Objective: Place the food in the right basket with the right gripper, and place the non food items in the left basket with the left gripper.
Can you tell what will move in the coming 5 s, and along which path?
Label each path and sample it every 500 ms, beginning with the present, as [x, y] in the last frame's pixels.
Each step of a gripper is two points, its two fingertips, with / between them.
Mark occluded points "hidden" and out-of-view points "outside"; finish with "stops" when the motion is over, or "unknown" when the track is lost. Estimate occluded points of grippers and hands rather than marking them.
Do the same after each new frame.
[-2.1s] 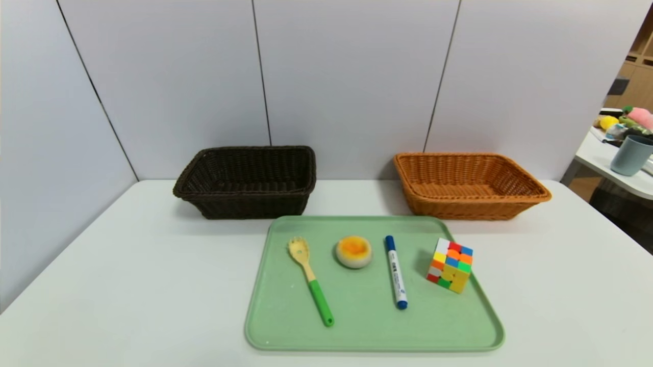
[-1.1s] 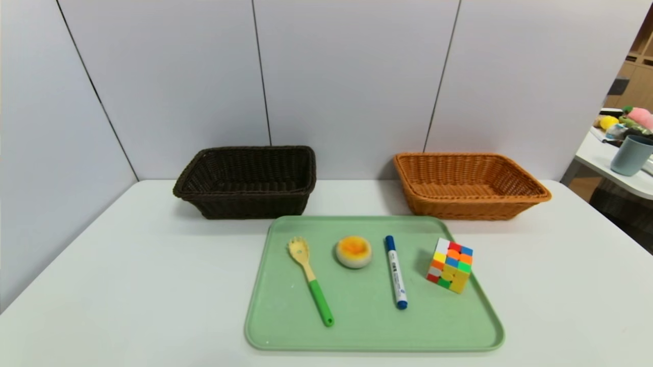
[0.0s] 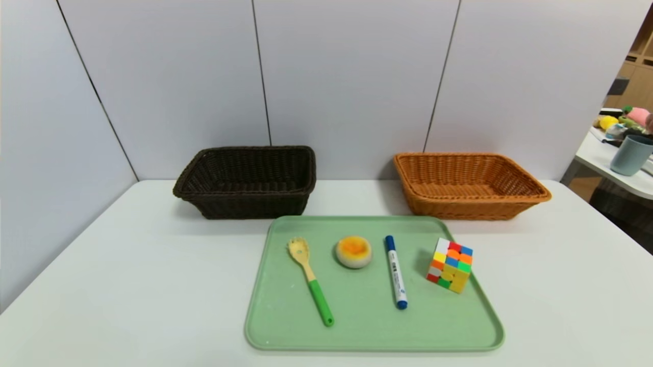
left gripper: outside [27, 314]/[93, 348] [79, 284]/[134, 321] [149, 261]/[192, 302] [199, 251]/[242, 283] [257, 248]/[292, 272] [290, 250]/[330, 265] [285, 260]/[337, 272] [283, 265]/[336, 272] [281, 269]/[334, 271] [281, 274]/[331, 272]
right gripper: outside outside [598, 358]/[618, 317] [545, 324]/[581, 285] [522, 303]/[561, 274] [501, 286]/[541, 265] [495, 286]/[535, 267] [494, 291]/[534, 272] [492, 293]/[532, 274] stops

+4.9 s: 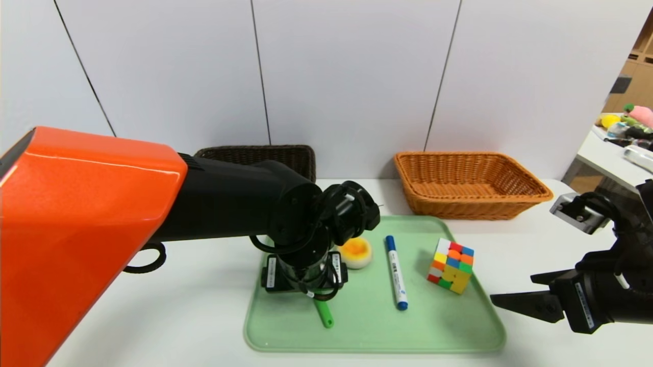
wooden pasta spoon with green handle: [310, 279] [307, 283] [303, 286] [260, 235] [228, 172] [231, 134] [247, 139] [252, 158] [256, 177] [259, 190] [259, 190]
left gripper: [280, 273]/[333, 271] [289, 276]/[321, 275] [299, 279]/[309, 279] [257, 229]/[267, 231] [226, 167]/[235, 172] [226, 133]/[234, 140] [237, 137]/[243, 147] [240, 144]/[245, 159] [243, 151]/[248, 171] [243, 154]/[250, 177] [237, 150]/[251, 173]
right gripper: [490, 297]/[530, 277] [489, 296]/[529, 277] [489, 296]/[529, 276] [489, 293]/[530, 274] [490, 292]/[531, 273] [491, 289]/[531, 269] [493, 285]/[532, 264] stops

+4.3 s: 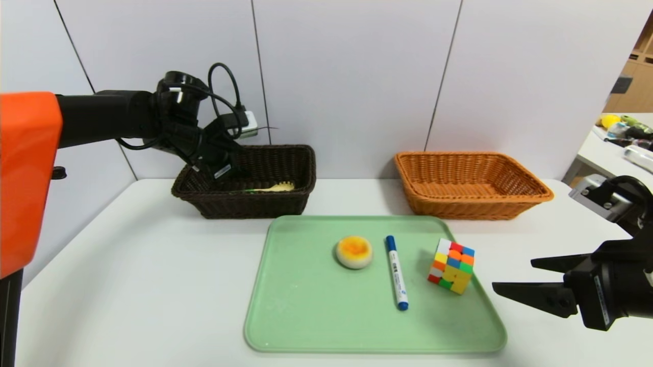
round bun with golden top: [353, 252] [353, 252] [353, 252] [353, 252] [353, 252] [353, 252] [353, 252] [353, 252] [353, 253] [354, 249] [366, 201]
left gripper: [245, 156]/[249, 178] [239, 152]/[251, 175] [222, 167]/[243, 192] [188, 212]/[219, 240] [172, 236]/[209, 266] [173, 240]/[210, 272] [176, 241]/[212, 274] [178, 243]/[214, 276] [177, 245]/[213, 278] stops
right gripper: [492, 285]/[531, 262] [494, 284]/[533, 260] [483, 272]/[521, 249] [451, 246]/[488, 224] [401, 230]/[437, 209] [348, 228]/[381, 207] [340, 244]/[370, 220] [332, 258]/[360, 233] [344, 256]/[360, 240] [349, 248]/[361, 235] [363, 199]/[374, 188]

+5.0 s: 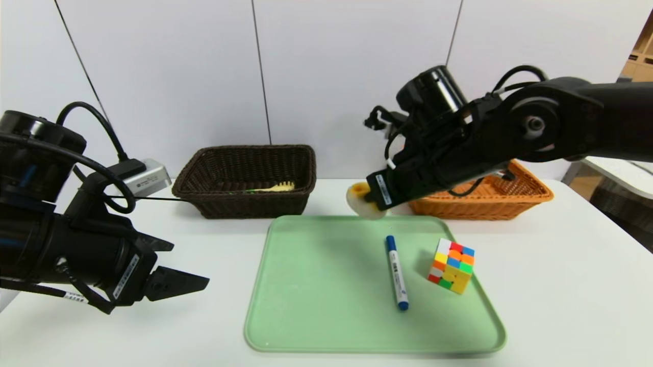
round bun with golden top: [366, 201] [428, 172] [466, 168] [476, 177] [480, 186] [487, 189] stops
left gripper: [173, 246]/[209, 280] [176, 244]/[212, 280] [179, 241]/[214, 276] [181, 239]/[216, 274] [182, 241]/[217, 276] [181, 241]/[216, 274] [185, 234]/[221, 269] [199, 233]/[234, 269] [225, 235]/[259, 270] [278, 243]/[312, 271] [331, 252]/[365, 272]
right gripper: [363, 199]/[374, 188] [425, 169]/[436, 160] [463, 164]/[473, 156] [463, 171]/[484, 164] [455, 161]/[491, 161] [451, 153]/[490, 154] [477, 147]/[523, 153] [510, 208]/[569, 197] [535, 263]/[602, 235] [531, 269]/[596, 242] [527, 275]/[589, 249]

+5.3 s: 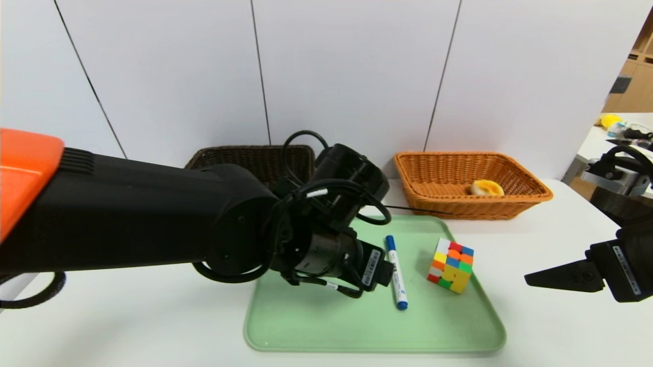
blue and white marker: [396, 272] [396, 272] [396, 272] hidden hidden hidden hidden hidden hidden [349, 233] [287, 181]
left gripper: [359, 257]/[394, 272] [366, 260]/[405, 273] [374, 263]/[416, 273] [379, 267]/[416, 274] [382, 270]/[414, 274] [385, 272]/[410, 274] [390, 273]/[404, 273] [391, 273]/[402, 273] [391, 272]/[401, 272] [345, 231]/[355, 233] [284, 177]/[292, 183]
right gripper: [524, 278]/[586, 253] [521, 280]/[581, 255] [518, 282]/[576, 257] [516, 282]/[572, 259] [514, 285]/[570, 261] [514, 286]/[568, 263] [513, 286]/[568, 263] [513, 285]/[568, 261] [512, 282]/[567, 259] [512, 281]/[568, 258] [510, 276]/[568, 254]

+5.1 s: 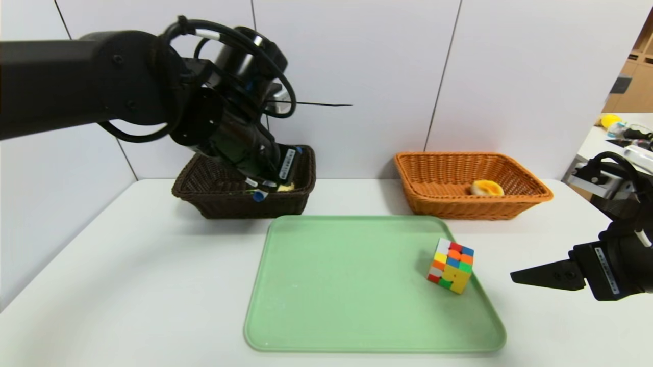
blue and white marker: [279, 174] [260, 163] [256, 167] [259, 178] [261, 190] hidden hidden hidden hidden hidden hidden
left gripper: [276, 170]/[284, 176] [257, 159]/[264, 167] [252, 158]/[258, 169] [252, 161]/[259, 176] [253, 165]/[260, 182] [274, 158]/[287, 177] [295, 152]/[313, 172] [337, 167]/[358, 195] [393, 196]/[417, 237] [422, 219]/[445, 266] [435, 223]/[462, 273]
right gripper: [510, 275]/[568, 254] [512, 276]/[572, 255] [514, 277]/[572, 257] [516, 277]/[570, 260] [518, 277]/[567, 263] [527, 276]/[577, 261] [536, 274]/[586, 260] [559, 278]/[611, 265] [592, 287]/[646, 276] [603, 288]/[652, 276] [600, 289]/[652, 277]

